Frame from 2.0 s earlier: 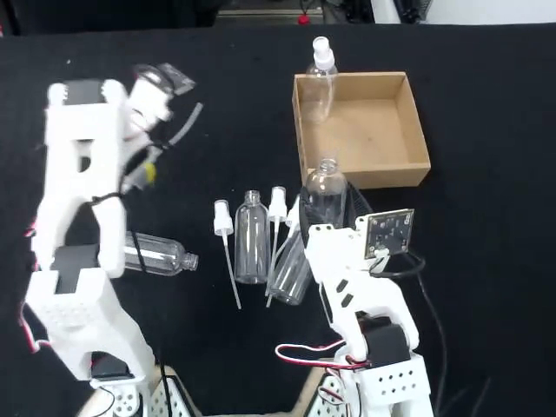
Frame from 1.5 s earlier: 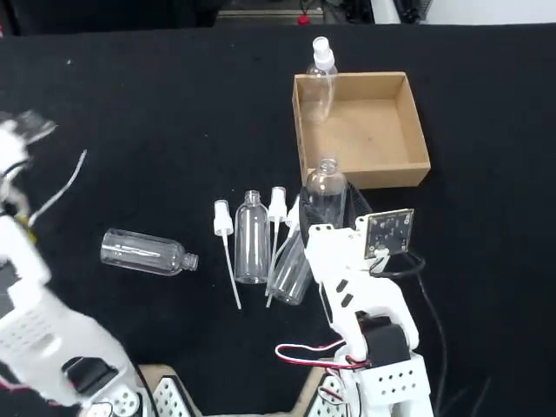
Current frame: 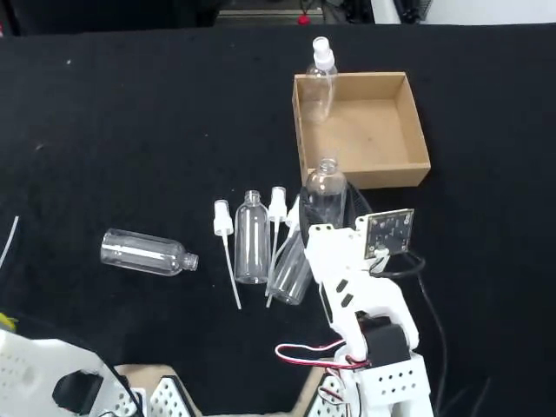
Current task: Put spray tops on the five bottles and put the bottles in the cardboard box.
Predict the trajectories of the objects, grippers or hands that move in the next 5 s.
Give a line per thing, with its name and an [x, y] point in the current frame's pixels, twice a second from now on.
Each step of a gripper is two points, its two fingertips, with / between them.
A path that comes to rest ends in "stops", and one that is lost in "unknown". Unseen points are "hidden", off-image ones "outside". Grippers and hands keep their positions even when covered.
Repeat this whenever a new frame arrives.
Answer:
white spray top with tube: [0, 265] [0, 250] [0, 235] [0, 230] [0, 230] [0, 234] [0, 251] [0, 269] [13, 272] [28, 269] [36, 268]
left gripper: outside outside outside outside outside outside outside outside [0, 265]/[23, 253] [6, 262]/[29, 243] [14, 260]/[38, 232]

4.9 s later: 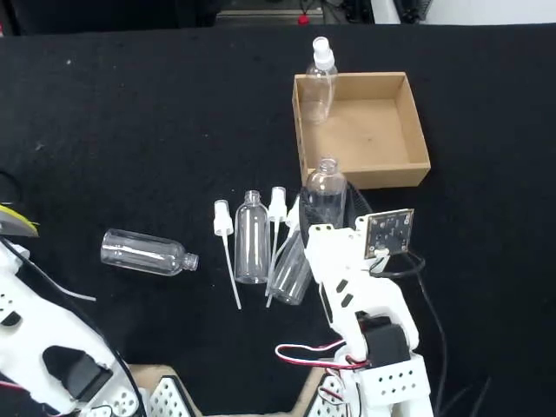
white spray top with tube: [36, 268] [36, 268] [24, 278] [26, 277] [27, 277] [28, 276] hidden [94, 169] [181, 102] [255, 96] [305, 91]
left gripper: [14, 259]/[38, 231] [12, 262]/[36, 237] [7, 273]/[31, 248] [8, 270]/[33, 247] [9, 267]/[34, 246] [9, 258]/[33, 240] [4, 230]/[25, 217] [63, 146]/[87, 136] [169, 78]/[202, 74] [233, 67]/[274, 66] [290, 55]/[328, 58]

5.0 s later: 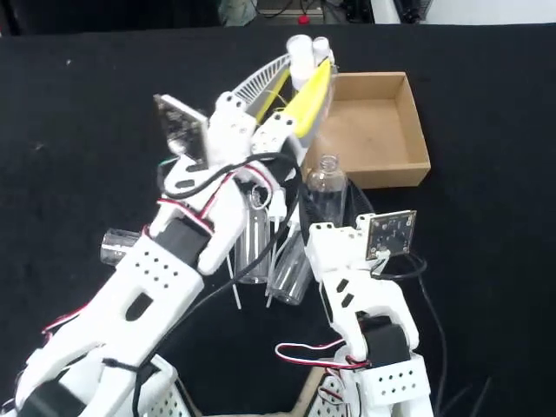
white spray top with tube: [305, 91] [334, 97] [332, 80] [346, 85] [350, 103] [349, 111] [340, 106] [337, 105] [342, 124] [347, 144] [356, 140]
clear plastic bottle: [327, 196] [334, 186] [334, 184] [334, 184] [334, 184] [335, 184] [339, 182] [342, 181] [343, 180] [344, 180] [350, 173]
left gripper: [290, 55]/[328, 58] [336, 58]/[370, 76] [337, 32]/[374, 53] [351, 37]/[388, 59] [355, 60]/[387, 81] [350, 72]/[381, 92] [334, 69]/[368, 84] [324, 68]/[361, 81] [324, 72]/[366, 90] [323, 77]/[371, 100] [263, 108]/[309, 123]
right gripper: [304, 184]/[349, 179] [310, 170]/[352, 158] [310, 169]/[352, 156] [310, 169]/[352, 156] [310, 169]/[352, 157] [312, 168]/[355, 157] [316, 165]/[360, 157] [320, 163]/[364, 157] [321, 163]/[365, 157] [321, 163]/[366, 156] [327, 156]/[375, 149]

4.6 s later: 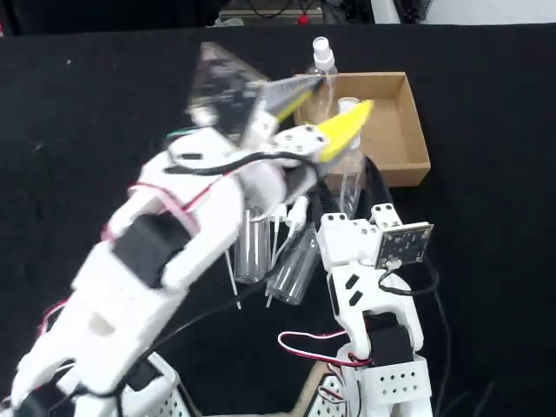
white spray top with tube: [347, 148] [359, 138] [370, 129] [395, 126] [441, 131] [431, 96] [425, 58] [415, 48] [409, 59] [446, 70] [499, 90]
clear plastic bottle: [344, 180] [352, 172] [360, 164] [375, 156] [401, 148] [398, 124] [409, 94] [405, 87] [401, 93] [435, 105] [486, 128]
left gripper: [323, 78]/[372, 102] [248, 116]/[293, 128] [173, 153]/[214, 154] [127, 177]/[166, 170] stops
right gripper: [321, 162]/[367, 156] [328, 155]/[377, 147] [335, 147]/[388, 138] [349, 142]/[411, 134] [375, 141]/[452, 137] [370, 111]/[449, 106] [380, 77]/[445, 75] [381, 67]/[433, 69] [379, 75]/[426, 79] [412, 88]/[459, 95] [466, 106]/[516, 119]

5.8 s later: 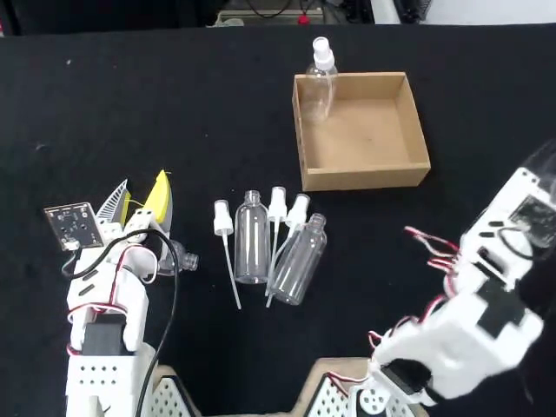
white spray top with tube: hidden hidden [537, 169] [535, 174] [545, 177] [551, 165] [548, 145] [546, 129] stops
clear plastic bottle: [551, 165] [537, 177] [524, 189] [517, 196] [523, 195] [529, 187] [532, 177] [534, 170] stops
right gripper: [535, 152]/[554, 167] [522, 160]/[552, 178] [509, 169]/[549, 189] [503, 173]/[546, 196] [502, 179]/[552, 210] [508, 175]/[554, 205] [520, 161]/[554, 185] [529, 150]/[554, 170] [526, 152]/[554, 173] [522, 157]/[554, 176] [519, 161]/[554, 178]

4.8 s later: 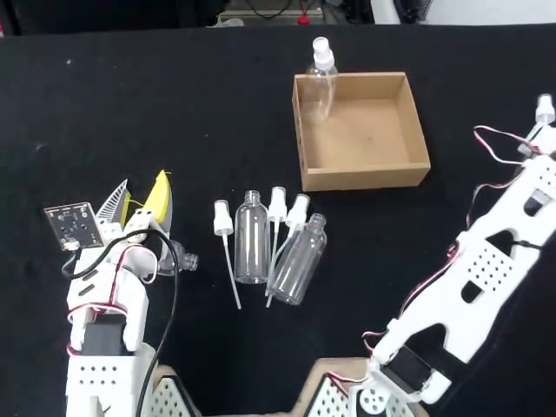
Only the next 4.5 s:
clear plastic bottle: [533, 171] hidden hidden hidden [521, 174] [529, 176] hidden hidden hidden hidden
right gripper: [520, 161]/[554, 178] [517, 162]/[554, 179] [514, 167]/[551, 181] [513, 167]/[550, 181] [508, 168]/[545, 183] [514, 170]/[548, 188] outside outside outside outside

